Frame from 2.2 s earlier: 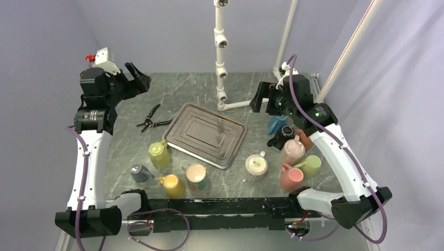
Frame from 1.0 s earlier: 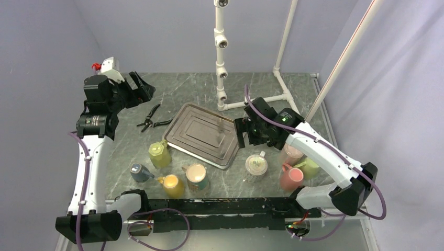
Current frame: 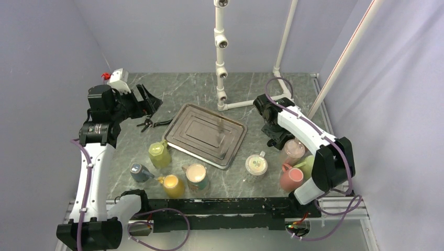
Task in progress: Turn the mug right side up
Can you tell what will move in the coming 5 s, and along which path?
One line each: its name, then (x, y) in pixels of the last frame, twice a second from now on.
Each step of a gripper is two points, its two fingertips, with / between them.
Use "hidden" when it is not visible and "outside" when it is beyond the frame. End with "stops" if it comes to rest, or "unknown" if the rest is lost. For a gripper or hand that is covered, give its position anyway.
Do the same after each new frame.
black mug: (282, 137) (282, 137) (282, 137) (282, 137) (278, 134) (269, 129) (255, 119) (232, 111) (207, 105) (197, 103) (192, 98)
robot's left gripper: (144, 105)/(161, 101) (142, 110)/(160, 106) (140, 113)/(158, 108) (141, 116)/(159, 111) (142, 117)/(159, 112) (147, 117)/(163, 112) (156, 115)/(168, 107) (170, 120)/(174, 107) (176, 126)/(175, 111) (177, 118)/(173, 105) (186, 117)/(183, 105)
robot's right gripper: (271, 136)/(279, 141) (274, 136)/(279, 142) (276, 140)/(278, 142) (276, 139)/(278, 141) (277, 134)/(279, 136) (268, 129)/(270, 131) (255, 120)/(258, 122) (230, 110)/(232, 112) (207, 109)/(208, 111) (198, 107)/(199, 109) (192, 105)/(193, 107)

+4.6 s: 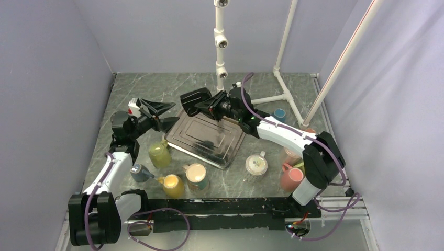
black mug: (196, 102) (191, 96) (190, 94) (190, 94) (186, 96) (183, 102) (184, 110) (186, 108) (189, 103) stops
robot's left gripper: (178, 117)/(175, 104) (187, 116)/(185, 106) (187, 108)/(186, 104) (187, 105)/(187, 104) (185, 105)/(184, 103) (178, 109)/(178, 107) (178, 110)/(180, 110) (179, 115)/(181, 115) (181, 107)/(184, 109) (169, 104)/(181, 110) (165, 110)/(178, 114)
robot's right gripper: (196, 106)/(197, 108) (191, 104)/(192, 106) (189, 102)/(189, 104) (188, 102)/(189, 105) (188, 103)/(190, 111) (207, 102)/(210, 114) (235, 97)/(242, 107) (249, 99)/(258, 109) (252, 97)/(262, 107) stops

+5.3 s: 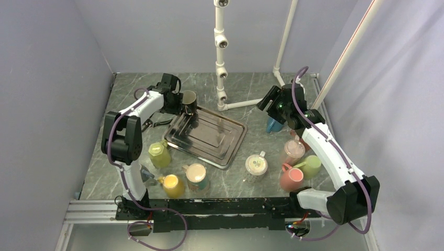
blue mug with yellow flower: (277, 121) (277, 121) (277, 121) (277, 121) (277, 120) (276, 118) (272, 111) (269, 99) (264, 90) stops
robot's left gripper: (164, 113)/(176, 114) (165, 108)/(174, 109) (163, 106)/(177, 105) (166, 106)/(180, 105) (167, 106)/(181, 105) (170, 105)/(187, 103) (186, 100)/(199, 98) (230, 108)/(235, 101) (247, 100)/(248, 92) (256, 101)/(257, 95) (258, 102)/(258, 101)
robot's right gripper: (258, 105)/(271, 113) (270, 105)/(283, 114) (271, 114)/(285, 122) (272, 120)/(280, 124) (273, 120)/(277, 122) (273, 121)/(275, 122) (269, 118)/(271, 119) (268, 103)/(268, 105) (264, 98)/(265, 100) (264, 96)/(264, 98) (261, 97)/(261, 99)

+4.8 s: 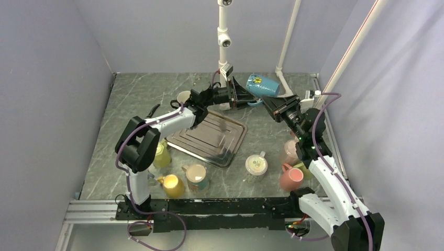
blue mug with yellow flower: (262, 87) (260, 92) (246, 101) (209, 115) (186, 125) (181, 120) (180, 119) stops
robot's left gripper: (258, 104)/(259, 99) (256, 107)/(256, 106) (242, 114)/(243, 114) (200, 122)/(201, 123) (176, 131)/(178, 132) (172, 125)/(174, 127) (170, 122)/(177, 126) (160, 121)/(172, 125) (166, 129)/(172, 128) (168, 135)/(171, 133) (166, 130)/(167, 129)
robot's right gripper: (261, 97)/(261, 98) (260, 101)/(261, 104) (260, 105)/(267, 112) (258, 104)/(268, 111) (254, 103)/(264, 112) (253, 102)/(262, 111) stops

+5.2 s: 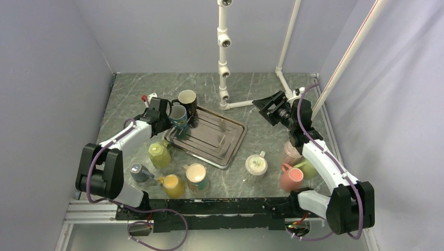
robot's left gripper: (165, 126)/(167, 125) (165, 123)/(165, 123) (165, 121)/(166, 121) (170, 124)/(171, 124) (174, 124)/(174, 124) (173, 126)/(173, 126) (154, 128)/(167, 122) (146, 132)/(163, 123) (147, 139)/(163, 130) (130, 145)/(146, 131) (111, 155)/(122, 138)
robot's right gripper: (254, 101)/(260, 110) (254, 102)/(260, 111) (253, 103)/(261, 112) (254, 104)/(262, 112) (255, 105)/(263, 112) (254, 107)/(263, 114) (227, 113)/(239, 114) (213, 135)/(229, 129) (205, 158)/(219, 146) (184, 168)/(194, 153) (187, 177)/(192, 164)

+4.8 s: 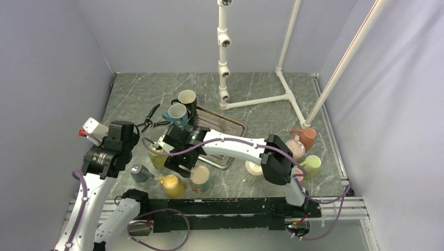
cream and teal patterned mug: (200, 179) (213, 180) (220, 173) (224, 157) (223, 146) (210, 145) (207, 142) (207, 139) (206, 135) (204, 137) (201, 141)
robot's left gripper: (116, 153)/(129, 136) (111, 155)/(122, 138) (114, 153)/(125, 135) (131, 142)/(146, 129) (165, 131)/(176, 118) (188, 126)/(194, 112) (191, 131)/(196, 118) (192, 132)/(195, 125) (192, 133)/(194, 129) (191, 135)/(193, 131) (190, 139)/(191, 135)
robot's right gripper: (184, 176)/(191, 162) (199, 179)/(202, 169) (205, 172)/(206, 169) (209, 146)/(210, 144) (216, 131)/(219, 129) (199, 132)/(201, 130) (196, 133)/(198, 130) (192, 132)/(194, 129) (191, 134)/(193, 130) (192, 137)/(193, 133) (190, 146)/(193, 140)

